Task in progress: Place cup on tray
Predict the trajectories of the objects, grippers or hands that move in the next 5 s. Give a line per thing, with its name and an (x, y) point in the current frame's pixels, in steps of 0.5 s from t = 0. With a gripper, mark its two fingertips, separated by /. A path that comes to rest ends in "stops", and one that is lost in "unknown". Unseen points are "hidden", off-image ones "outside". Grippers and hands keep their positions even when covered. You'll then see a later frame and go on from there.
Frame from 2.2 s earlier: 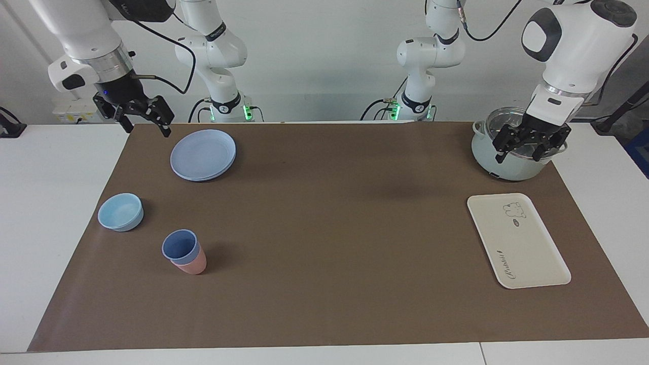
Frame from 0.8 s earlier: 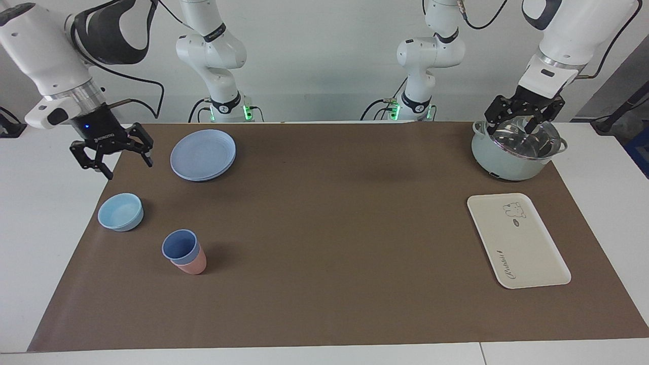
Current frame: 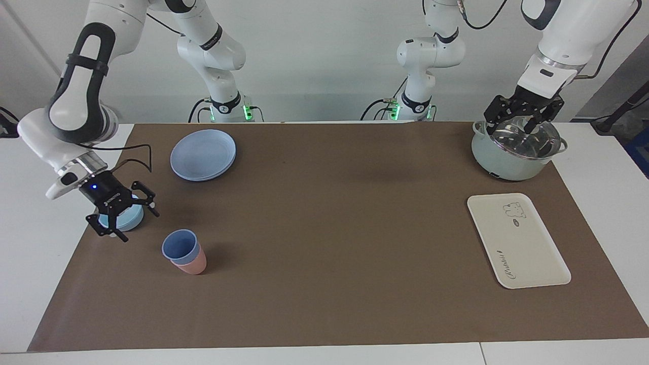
blue cup: (184, 249) (184, 249) (184, 249) (184, 249) (185, 249) (184, 250) (185, 245) (189, 231) (207, 203) (244, 182) (265, 176)
pink cup: (188, 257) (188, 257) (188, 257) (188, 257) (189, 257) (189, 258) (188, 253) (190, 239) (202, 209) (233, 185) (252, 178)
robot's left gripper: (492, 132)/(527, 131) (492, 132)/(527, 131) (492, 132)/(527, 131) (492, 132)/(527, 131) (492, 134)/(527, 133) (491, 136)/(526, 135) (487, 137)/(522, 137) (451, 145)/(477, 150) (374, 166)/(391, 173) (322, 186)/(335, 192) (289, 185)/(303, 191)
robot's right gripper: (127, 240)/(157, 217) (154, 259)/(180, 237) (170, 264)/(196, 241) (178, 265)/(204, 243) (174, 267)/(201, 246) (181, 268)/(206, 249) (176, 269)/(202, 250) (180, 248)/(208, 227) (184, 218)/(210, 197) (230, 201)/(252, 182) (250, 191)/(270, 173)

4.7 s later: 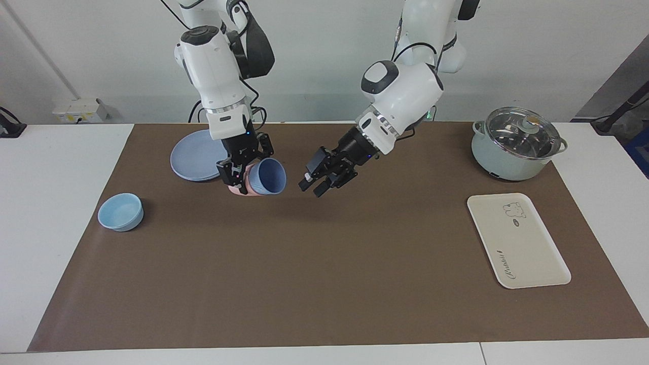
blue cup: (263, 177) (267, 174) (267, 173) (268, 172) (351, 188) (468, 202) (537, 208) (543, 229) (541, 234) (538, 237) (537, 238)
pink cup: (250, 179) (252, 177) (254, 177) (255, 176) (253, 177) (227, 190) (205, 216) (193, 244) (189, 250) stops
robot's left gripper: (304, 188)/(317, 194) (282, 182)/(297, 188) (274, 176)/(279, 178) (282, 174)/(285, 175) (354, 186)/(356, 187) (486, 201)/(488, 200) (560, 207)/(563, 206) (555, 226)/(557, 225) (553, 230)/(555, 230) (550, 231)/(553, 230) (545, 231)/(565, 226)
robot's right gripper: (244, 194)/(265, 176) (249, 191)/(269, 173) (249, 190)/(269, 172) (252, 189)/(272, 171) (247, 190)/(268, 172) (215, 204)/(243, 186) (191, 237)/(218, 217) (182, 257)/(208, 239) (178, 262)/(202, 244) (171, 261)/(201, 240) (158, 251)/(190, 230)

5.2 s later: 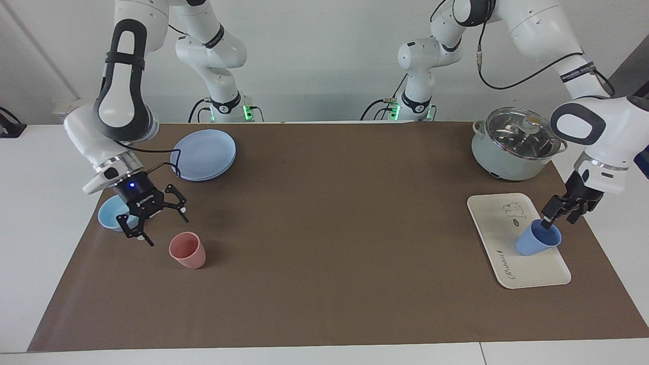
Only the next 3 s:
robot's left gripper: (546, 227)/(570, 222) (539, 191)/(572, 191) (503, 162)/(542, 163) (504, 149)/(541, 150) (497, 152)/(535, 153) (475, 155)/(510, 155) (470, 147)/(505, 147)
robot's right gripper: (155, 246)/(187, 225) (144, 229)/(178, 209) (151, 200)/(188, 189) (165, 169)/(200, 169) (138, 132)/(174, 135) stops

